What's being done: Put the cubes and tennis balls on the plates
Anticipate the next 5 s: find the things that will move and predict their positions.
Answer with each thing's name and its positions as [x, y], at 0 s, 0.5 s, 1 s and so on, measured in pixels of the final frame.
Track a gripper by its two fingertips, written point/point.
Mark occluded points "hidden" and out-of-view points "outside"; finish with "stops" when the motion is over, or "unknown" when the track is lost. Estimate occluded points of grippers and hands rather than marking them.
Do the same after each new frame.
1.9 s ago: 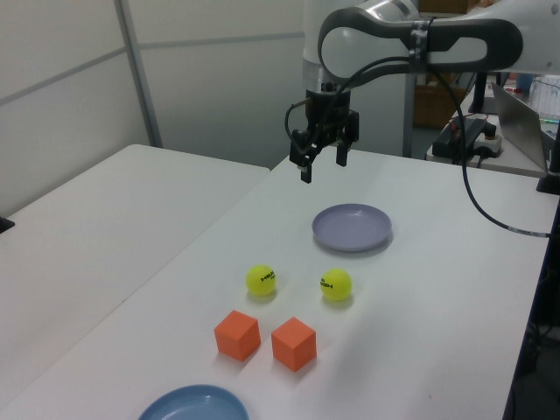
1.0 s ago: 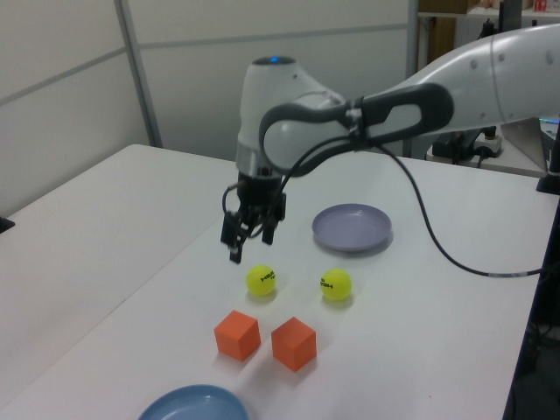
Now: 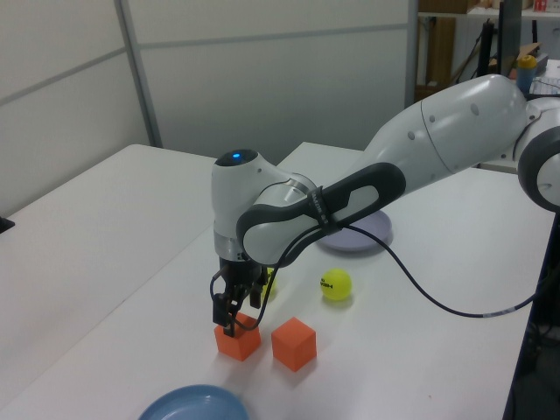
orange cube: [237, 335] [239, 337] [225, 342] [193, 366] [189, 417] [201, 418] stops
gripper: [254, 309]/[230, 335] [256, 321]/[232, 348] [243, 328]/[226, 346] [207, 359]/[189, 384] [206, 404]/outside [223, 361]/[195, 402] [287, 282]/[251, 305] [318, 301]/[284, 323] [315, 311]/[283, 334] [312, 328]/[281, 351] [299, 341]/[278, 357]

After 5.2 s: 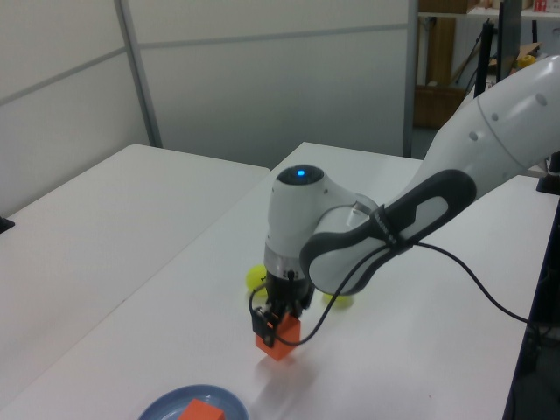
orange cube: [278, 335] [210, 345] [197, 393] [195, 403] stops
yellow tennis ball: [336, 284] [336, 284] hidden [336, 284] [336, 284] [336, 284] [336, 284] [336, 284] [337, 284] [337, 279] [338, 251]
gripper: [290, 331]/[269, 346] [226, 333]/[203, 350] [209, 382]/[186, 404] [211, 396]/outside [238, 320]/[202, 353] [302, 249]/[269, 270] [341, 239]/[311, 258] [354, 257]/[327, 278] [354, 265]/[327, 286] [346, 281]/[326, 297] [345, 249]/[324, 260]

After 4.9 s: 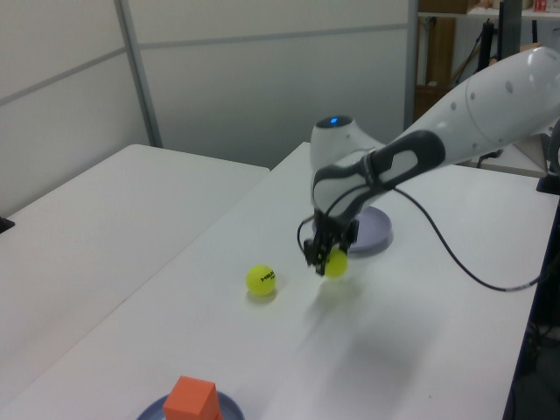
yellow tennis ball: [333, 262] [360, 210] [360, 217] [362, 225] stops
yellow tennis ball: [261, 280] [261, 280] [261, 280] [261, 280] [261, 280] [261, 280] [262, 281] [264, 244] [307, 205] [327, 217] [328, 225]
gripper: [341, 263]/[321, 276] [367, 211]/[346, 219] [369, 218]/[348, 226] [346, 200]/[318, 210] [289, 242]/[259, 252] [282, 257]/[253, 270] [277, 278]/[250, 292] [268, 254]/[247, 262] [318, 208]/[297, 213] [339, 215]/[317, 222] [345, 197]/[315, 205]

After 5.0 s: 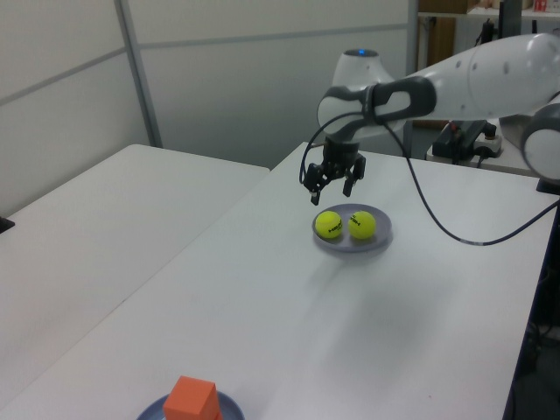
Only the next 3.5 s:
gripper: [345, 197]/[315, 205] [338, 187]/[309, 201] [335, 179]/[306, 194] [336, 180]/[307, 195] stops

